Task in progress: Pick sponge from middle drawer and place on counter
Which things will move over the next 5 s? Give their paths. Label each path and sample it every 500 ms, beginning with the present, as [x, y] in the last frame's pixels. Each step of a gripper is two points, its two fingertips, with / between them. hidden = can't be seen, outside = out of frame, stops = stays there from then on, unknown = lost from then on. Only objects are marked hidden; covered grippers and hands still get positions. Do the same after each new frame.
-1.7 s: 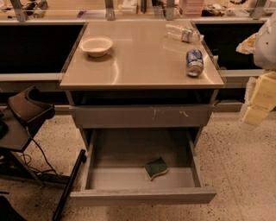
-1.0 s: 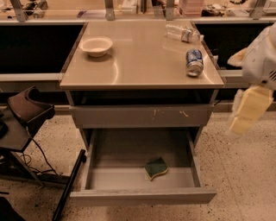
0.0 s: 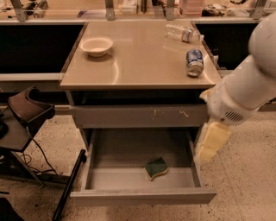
robot gripper with yellow fingers: [200, 162]/[201, 96] [169, 183]/[171, 128] [155, 186]/[161, 136] [149, 180]/[160, 133] [148, 173]/[162, 131] [150, 166]/[165, 129] [151, 159]/[168, 126] [147, 167]/[162, 136] [144, 174]/[159, 143] [142, 180]/[156, 150] [141, 181]/[156, 152]

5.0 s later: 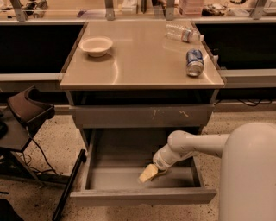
green and yellow sponge: [156, 168] [156, 168] [156, 168] [156, 168] [156, 168] [154, 170] [154, 171] [155, 170] [167, 152] [179, 144] [190, 137]
robot gripper with yellow fingers: [141, 181]/[156, 152] [141, 171]/[156, 149] [139, 174]/[155, 153] [138, 179]/[153, 158] [141, 179]/[151, 162] [144, 175]/[149, 167] [144, 175]/[148, 169] [146, 173]/[149, 167] [157, 154]/[161, 149] [174, 145]/[175, 140] [184, 139]/[187, 132]

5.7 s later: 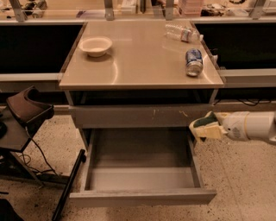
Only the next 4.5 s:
green and yellow sponge: [204, 127] [223, 92] [233, 73] [212, 58] [191, 44] [167, 29] [154, 35] [160, 54] [162, 61] [163, 62]
robot gripper with yellow fingers: [194, 133]/[201, 122] [211, 98]/[219, 86] [221, 79]/[229, 66] [202, 64]/[209, 52] [183, 49]/[188, 37] [160, 36]/[163, 26] [147, 43]/[150, 33] [154, 63]/[156, 54] [157, 71]/[158, 61] [157, 71]/[158, 62]

